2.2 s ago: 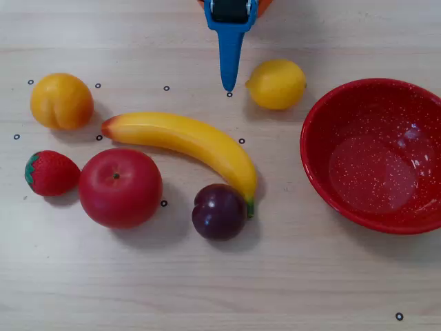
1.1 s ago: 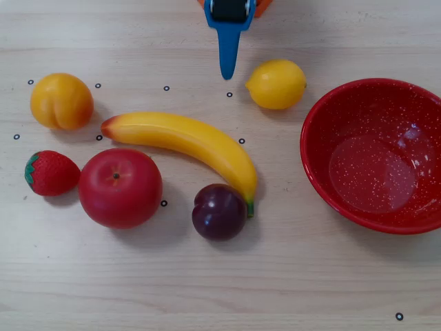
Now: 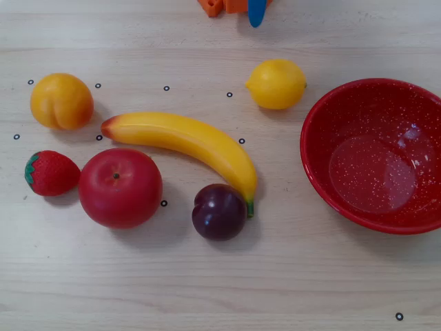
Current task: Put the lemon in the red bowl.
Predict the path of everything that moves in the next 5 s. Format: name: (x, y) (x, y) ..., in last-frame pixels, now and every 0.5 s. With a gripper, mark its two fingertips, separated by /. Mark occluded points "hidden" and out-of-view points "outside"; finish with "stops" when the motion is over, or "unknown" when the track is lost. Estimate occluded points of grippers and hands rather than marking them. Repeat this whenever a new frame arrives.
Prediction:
blue gripper: (255, 26)/(254, 24) (265, 57)/(266, 47) (274, 85)/(277, 55) (284, 103)/(286, 49) (284, 118)/(287, 54) (289, 129)/(291, 57) (281, 133)/(285, 59) (278, 139)/(284, 64) (274, 137)/(282, 65) (269, 133)/(280, 66) (270, 127)/(280, 66)

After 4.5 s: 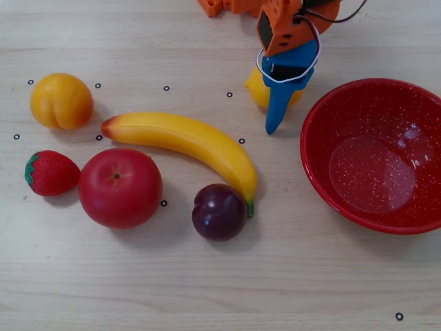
yellow lemon: (275, 83) (275, 84) (284, 73) (296, 60) (333, 93) (370, 126) (390, 152) (410, 178) stops
blue gripper: (269, 133)/(280, 66) (270, 127)/(280, 66) (280, 115)/(289, 57) (291, 102)/(300, 45) (345, 129)/(327, 83) (399, 155)/(354, 122) (415, 155)/(364, 127) (406, 116)/(376, 100) (351, 51)/(348, 48) (295, 57)/(293, 54) (264, 77)/(262, 74)

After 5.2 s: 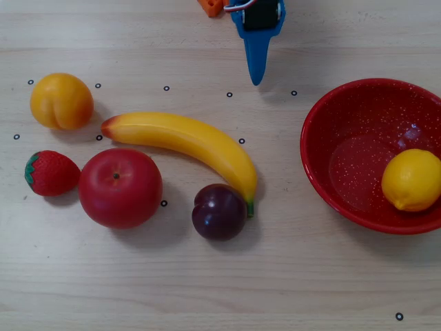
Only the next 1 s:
blue gripper: (256, 85)/(256, 82) (246, 90)/(246, 88) (248, 90)/(248, 88)

